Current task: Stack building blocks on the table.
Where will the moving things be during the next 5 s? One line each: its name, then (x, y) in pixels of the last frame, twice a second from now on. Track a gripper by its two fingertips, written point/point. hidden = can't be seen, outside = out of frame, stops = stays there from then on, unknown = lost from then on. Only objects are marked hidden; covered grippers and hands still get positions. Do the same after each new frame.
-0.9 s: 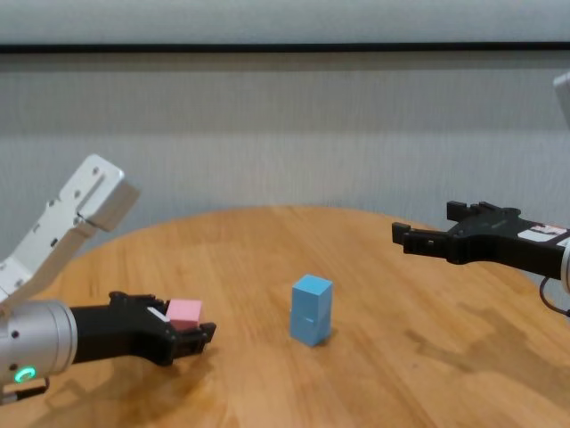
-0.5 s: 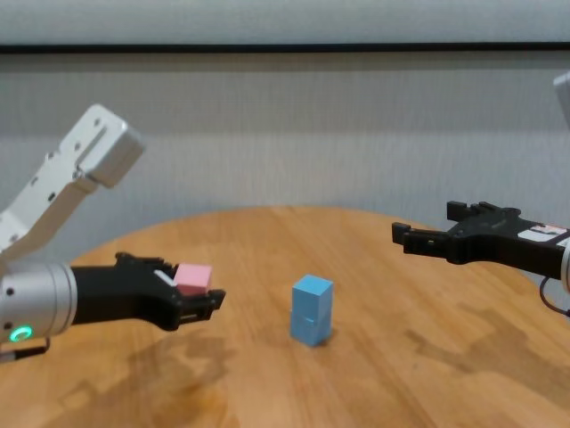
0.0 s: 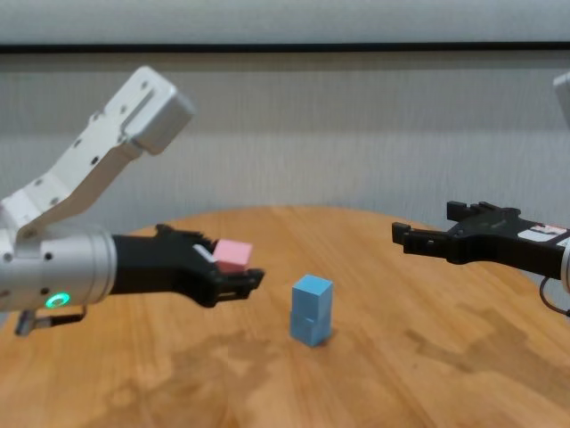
pink cube: (232, 260) (278, 245) (304, 246) (316, 245) (317, 248) (316, 252) (315, 256) (314, 261) (313, 266) stops
robot's left gripper: (231, 240)/(257, 264) (276, 224)/(302, 248) (302, 227)/(328, 251) (312, 228)/(340, 249) (312, 230)/(340, 249) (312, 236)/(340, 253) (313, 242)/(341, 259) (309, 245)/(337, 262) (307, 243)/(341, 263) (300, 219)/(347, 249) (268, 180)/(319, 213)

